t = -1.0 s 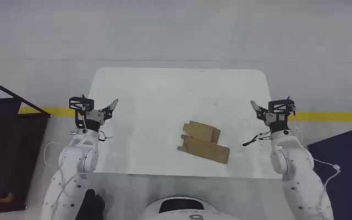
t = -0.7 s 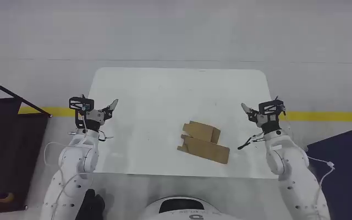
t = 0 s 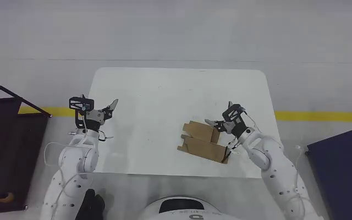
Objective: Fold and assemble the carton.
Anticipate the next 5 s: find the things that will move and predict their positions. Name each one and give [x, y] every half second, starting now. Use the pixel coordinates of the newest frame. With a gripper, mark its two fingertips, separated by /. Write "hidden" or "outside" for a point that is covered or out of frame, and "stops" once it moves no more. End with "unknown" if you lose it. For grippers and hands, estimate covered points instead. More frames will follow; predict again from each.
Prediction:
brown cardboard carton: [204, 142] [204, 142] [204, 142] [201, 143] [199, 134] [199, 117] [198, 110] [205, 101] [228, 81] [229, 71] [241, 64]
robot's right gripper: [205, 121]/[228, 103] [216, 144]/[231, 123] [214, 137]/[222, 124] [210, 136]/[214, 129] [207, 129]/[208, 129] [218, 109]/[218, 108] [225, 102]/[225, 102] [223, 100]/[222, 100] [247, 78]/[247, 78] [249, 75]/[249, 75] [264, 75]/[264, 75]

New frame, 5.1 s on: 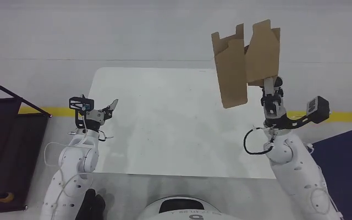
brown cardboard carton: [245, 63] [266, 66] [245, 76] [244, 76] [233, 69] [248, 69] [233, 72] [230, 73] [233, 74] [234, 73] [216, 75]
robot's right gripper: [269, 75]/[269, 75] [278, 79]/[278, 79] [264, 85]/[263, 85] [264, 85]/[263, 85] [245, 76]/[245, 76] [238, 77]/[237, 77] [213, 92]/[213, 92] [216, 96]/[215, 96] [218, 89]/[217, 89] [235, 81]/[234, 81] [242, 80]/[242, 80]

